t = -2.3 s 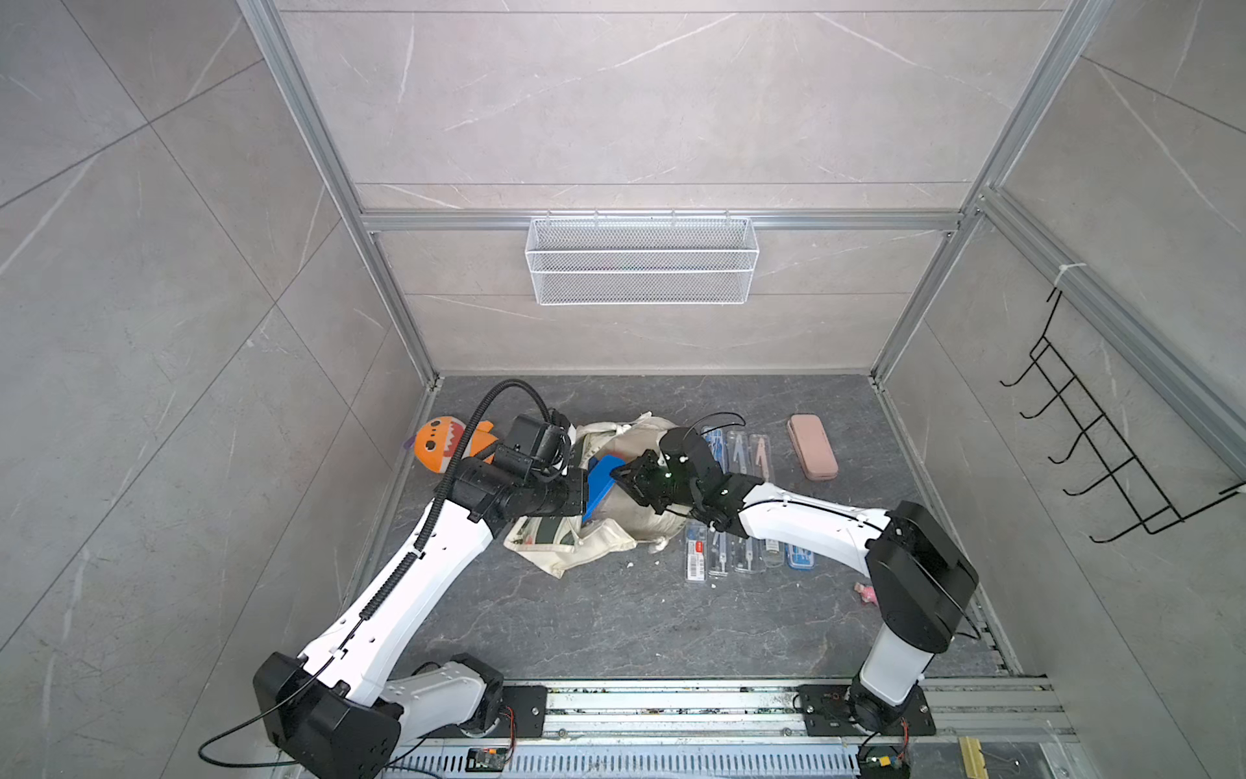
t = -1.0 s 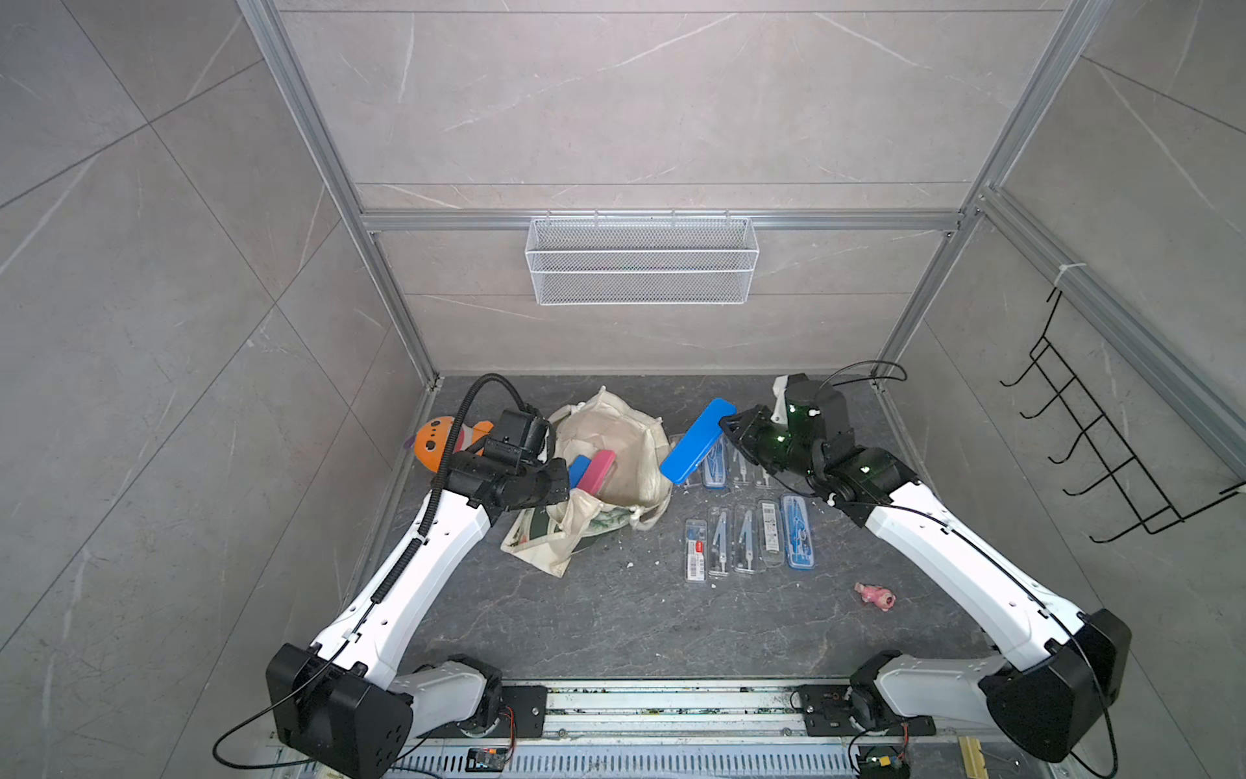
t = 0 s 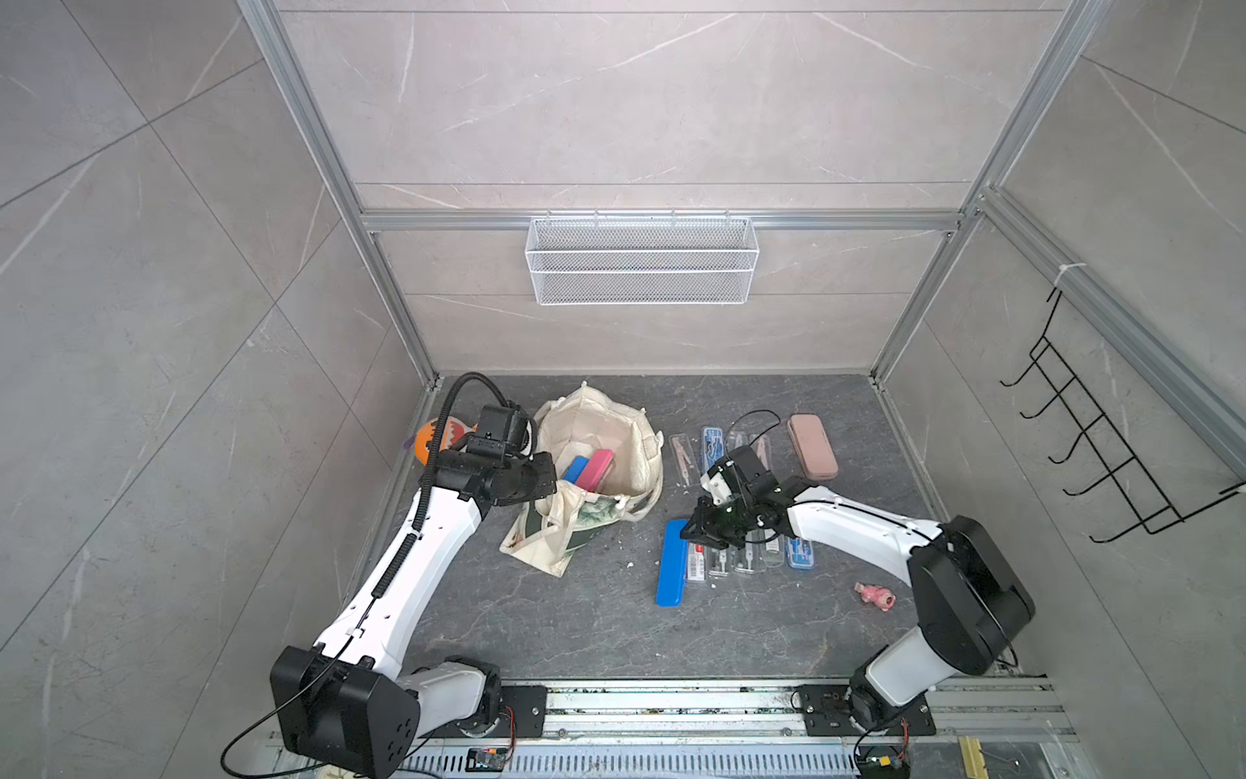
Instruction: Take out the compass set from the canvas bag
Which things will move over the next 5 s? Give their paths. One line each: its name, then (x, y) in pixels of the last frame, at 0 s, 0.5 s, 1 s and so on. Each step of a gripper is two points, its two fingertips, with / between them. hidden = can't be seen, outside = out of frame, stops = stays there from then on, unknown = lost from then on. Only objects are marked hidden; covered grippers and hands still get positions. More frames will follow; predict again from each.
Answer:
robot's left gripper: (544, 481)/(547, 480) (546, 479)/(550, 479) (546, 478)/(550, 477) (548, 478)/(551, 477) (521, 460)/(553, 454) (516, 464)/(550, 459) (543, 469)/(550, 467) (557, 446)/(559, 446) (563, 436)/(564, 436) (568, 458)/(570, 458) (573, 461)/(574, 461)
robot's right gripper: (681, 535)/(687, 538) (665, 528)/(674, 530) (668, 500)/(693, 506) (652, 458)/(675, 466) (650, 464)/(654, 466) (650, 467)/(654, 468) (651, 469)/(655, 471) (645, 477)/(649, 478) (623, 511)/(627, 512) (640, 500)/(662, 510) (609, 515)/(619, 517)

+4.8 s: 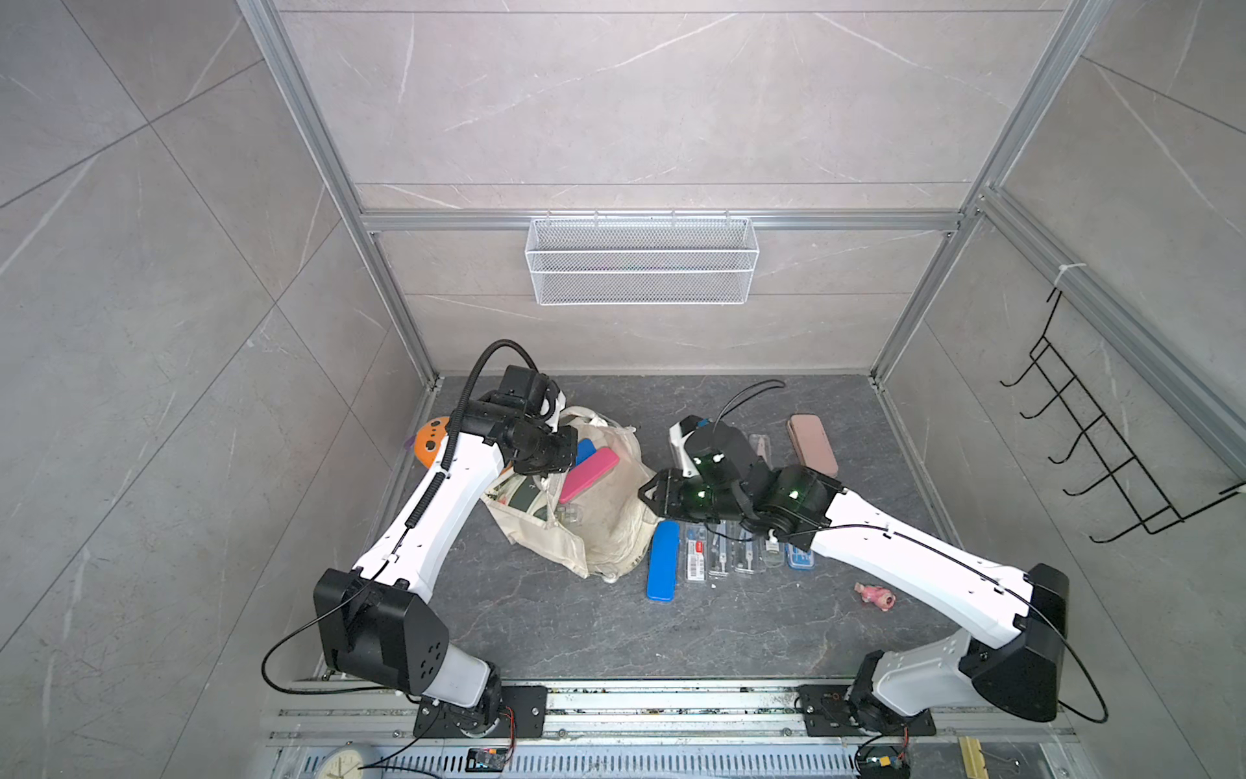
cream canvas bag: (572, 495) (573, 498) (578, 507) (584, 518) (594, 512) (609, 501) (602, 499) (592, 496) (588, 498) stops
pink compass case: (588, 475) (582, 481) (578, 494) (581, 505) (584, 502) (586, 502) (588, 495) (590, 471) stops
small blue case: (578, 456) (578, 456) hidden hidden (587, 492) (583, 509) (580, 484) (586, 454) hidden hidden hidden
robot's left gripper: (573, 461)/(574, 461) (573, 461)/(575, 461) (575, 474)/(576, 474) (577, 484)/(578, 484) (574, 496)/(575, 496) (571, 498)/(572, 498) (558, 461)/(559, 461) (581, 478)/(582, 478) (575, 479)/(577, 479) (565, 476)/(567, 475) (561, 472)/(562, 472)
robot's right gripper: (640, 494)/(653, 497) (575, 527)/(587, 531) (565, 507)/(589, 529) (565, 507)/(584, 530) (573, 483)/(587, 501) (574, 463)/(585, 477) (575, 480)/(593, 500) (578, 480)/(591, 502) (569, 484)/(574, 491) (574, 474)/(576, 478) (591, 462)/(595, 466)

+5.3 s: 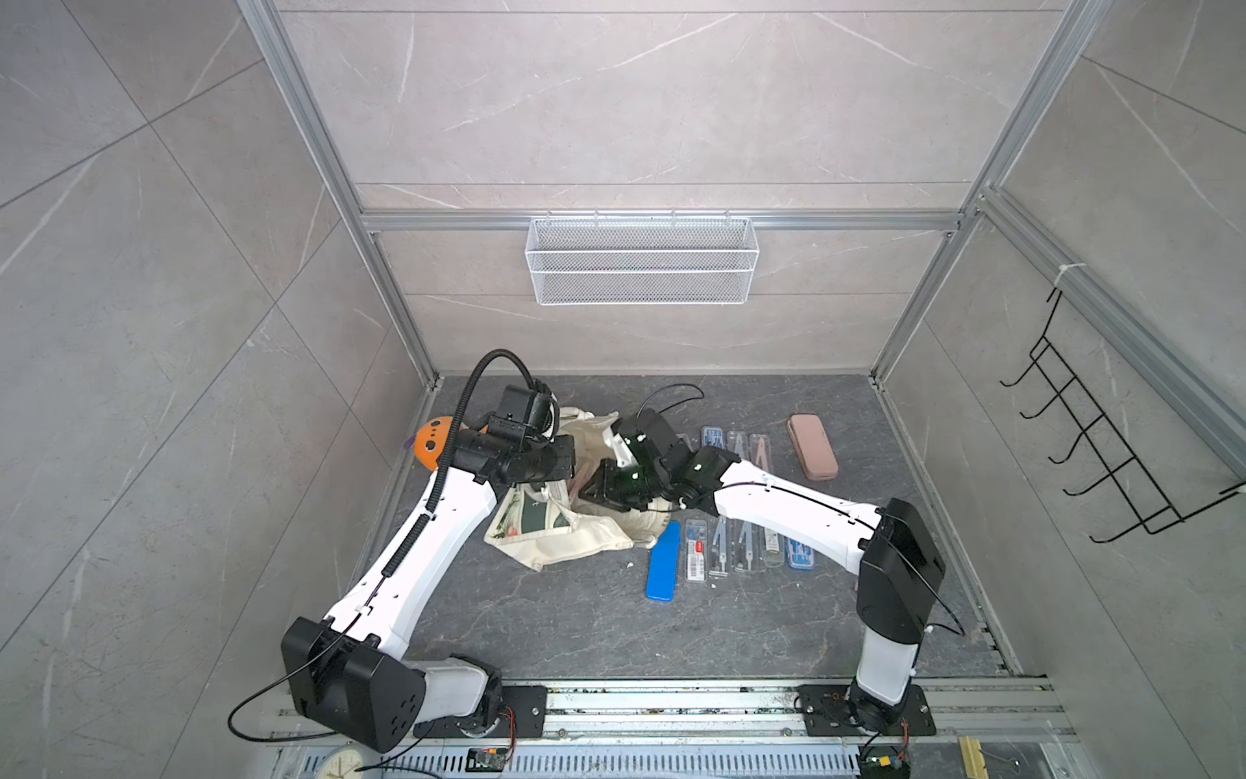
pink compass case: (586, 479) hidden hidden hidden (580, 493) (581, 494) (582, 494) (581, 498) stops
robot's left gripper: (561, 459)/(563, 459) (567, 454)/(568, 454) (572, 460)/(574, 460) (573, 468)/(574, 467) (571, 474)/(572, 473) (570, 478)/(572, 477) (573, 485)/(575, 484) (574, 488)/(576, 488) (568, 488)/(569, 488) stops
robot's right gripper: (579, 495)/(586, 497) (555, 563)/(563, 561) (564, 543)/(577, 544) (580, 529)/(602, 541) (571, 527)/(595, 545) (566, 519)/(584, 534) (574, 507)/(592, 523) (577, 510)/(594, 526) (579, 513)/(585, 518) (582, 485)/(584, 486) (593, 479)/(597, 480)

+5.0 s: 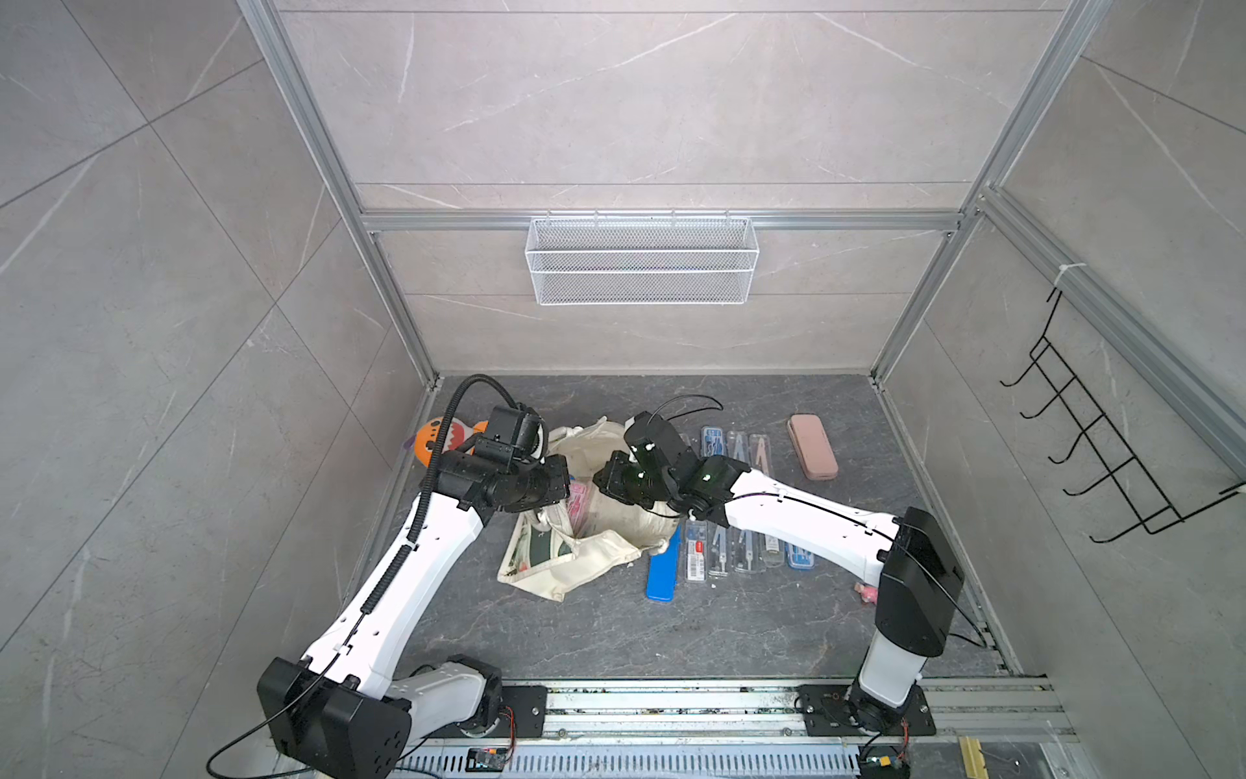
robot's right gripper: (593, 479)/(597, 480) (563, 533)/(570, 533) (553, 537)/(567, 539) (571, 521)/(594, 537) (569, 526)/(592, 546) (562, 515)/(571, 524) (564, 504)/(566, 506) (592, 488)/(596, 491) (580, 512)/(593, 519) (607, 514)/(621, 520) (579, 538)/(587, 539)

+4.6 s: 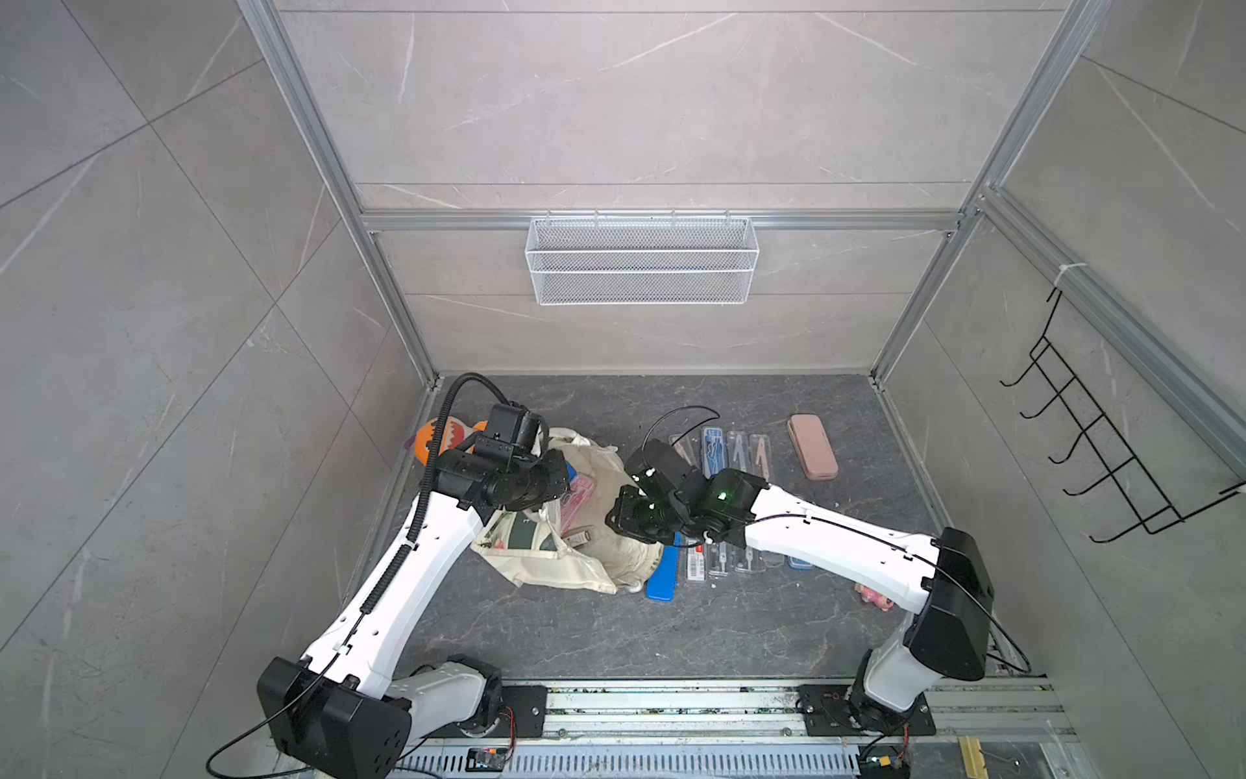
pink compass case: (574, 502) (574, 506) (578, 508) hidden hidden (580, 506) (577, 506) (583, 492) (615, 450) (660, 434) (660, 452)
small blue case: (567, 477) (567, 477) hidden hidden hidden hidden hidden (561, 504) (557, 507) (553, 512) (549, 514)
robot's left gripper: (560, 482)/(561, 481) (560, 481)/(562, 481) (565, 485)/(566, 485) (570, 488)/(572, 487) (570, 491)/(571, 491) (569, 494)/(571, 494) (565, 500)/(566, 500) (561, 510)/(563, 510) (556, 509)/(558, 508) (535, 514)/(536, 514) (529, 514)/(530, 513)
robot's right gripper: (606, 521)/(617, 524) (573, 537)/(587, 540) (568, 502)/(593, 517) (556, 499)/(577, 511) (546, 494)/(553, 499) (549, 499)/(555, 502) (561, 506)/(567, 509) (582, 489)/(588, 492) (603, 463)/(608, 466) (683, 404)/(687, 408) (661, 462)/(666, 465)

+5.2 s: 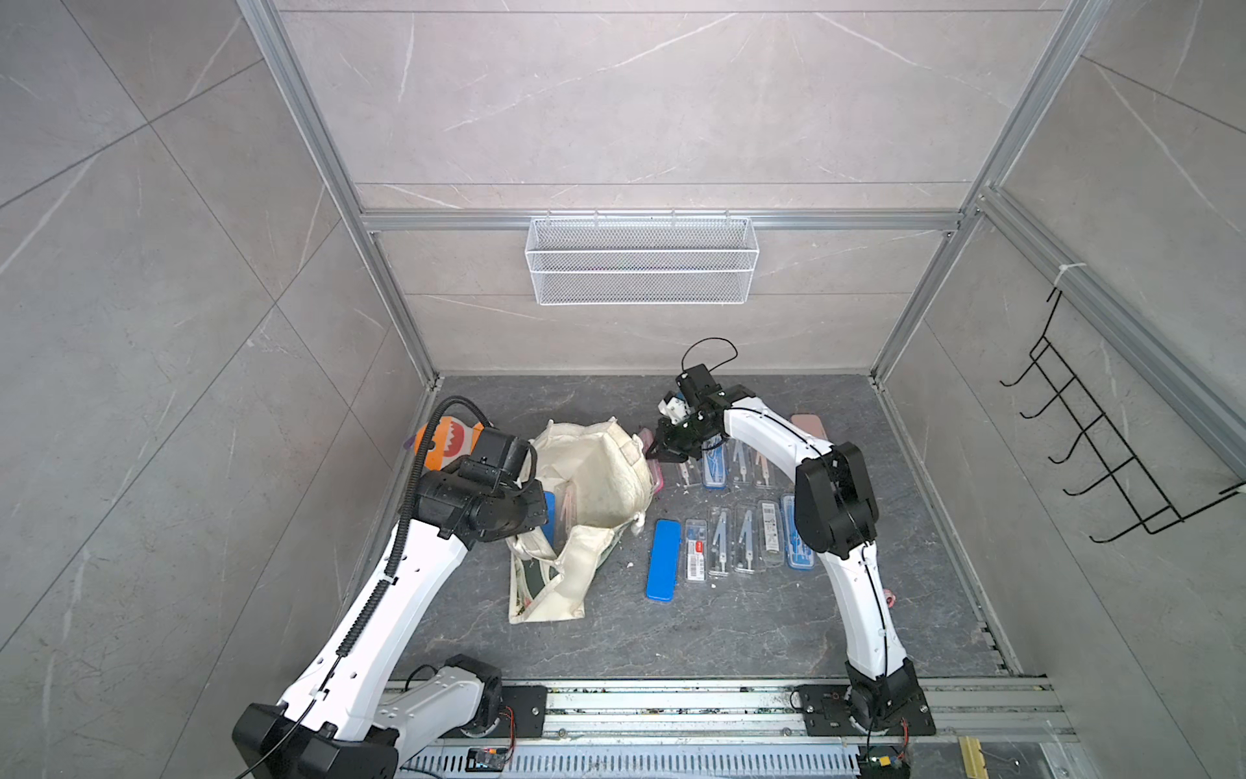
cream canvas bag: (578, 510) (576, 510) (574, 510) (574, 510) (567, 510) (552, 512) (555, 526) stops
small blue case: (547, 514) (545, 510) hidden hidden hidden (561, 486) (570, 491) (570, 490) (570, 489) hidden hidden
robot's left gripper: (528, 513)/(530, 513) (527, 510)/(529, 509) (527, 505)/(529, 504) (528, 504)/(530, 504) (530, 492)/(532, 491) (549, 460)/(551, 460) (561, 479)/(563, 478) (561, 488)/(563, 487) (557, 486)/(558, 486) (557, 487)/(558, 486) (549, 493)/(551, 493)
robot's right gripper: (648, 457)/(653, 459) (648, 464)/(658, 467) (655, 436)/(677, 444) (634, 466)/(656, 470) (634, 489)/(635, 489) (596, 545)/(597, 545) (601, 578)/(619, 573) (614, 533)/(629, 531) (580, 565)/(584, 564) (567, 577)/(583, 579) (552, 537)/(577, 553)

